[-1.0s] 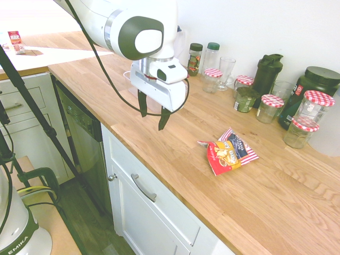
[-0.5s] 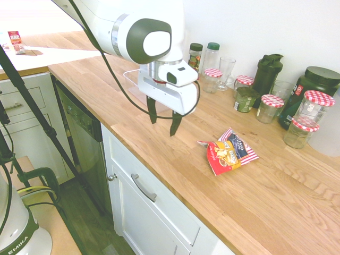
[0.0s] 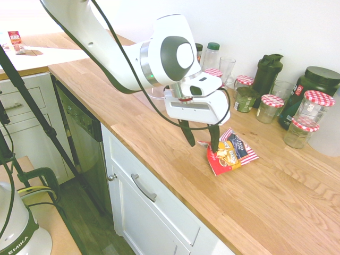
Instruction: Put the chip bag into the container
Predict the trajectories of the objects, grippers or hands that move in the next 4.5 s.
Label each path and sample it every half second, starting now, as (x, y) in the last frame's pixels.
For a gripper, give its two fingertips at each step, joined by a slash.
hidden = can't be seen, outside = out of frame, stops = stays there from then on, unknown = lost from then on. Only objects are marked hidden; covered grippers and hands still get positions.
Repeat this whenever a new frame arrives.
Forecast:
red and yellow chip bag: (229, 152) (229, 152) (228, 150) (224, 145) (204, 117) (183, 89) (165, 67) (162, 75) (159, 84) (157, 89)
gripper: (211, 148)/(191, 142) (226, 149)/(205, 144) (227, 147)/(207, 143) (217, 143)/(207, 141) (214, 136)/(211, 135) (194, 82)/(194, 82) (155, 63)/(155, 63) (151, 83)/(151, 83) (152, 83)/(152, 83) (152, 63)/(146, 63)

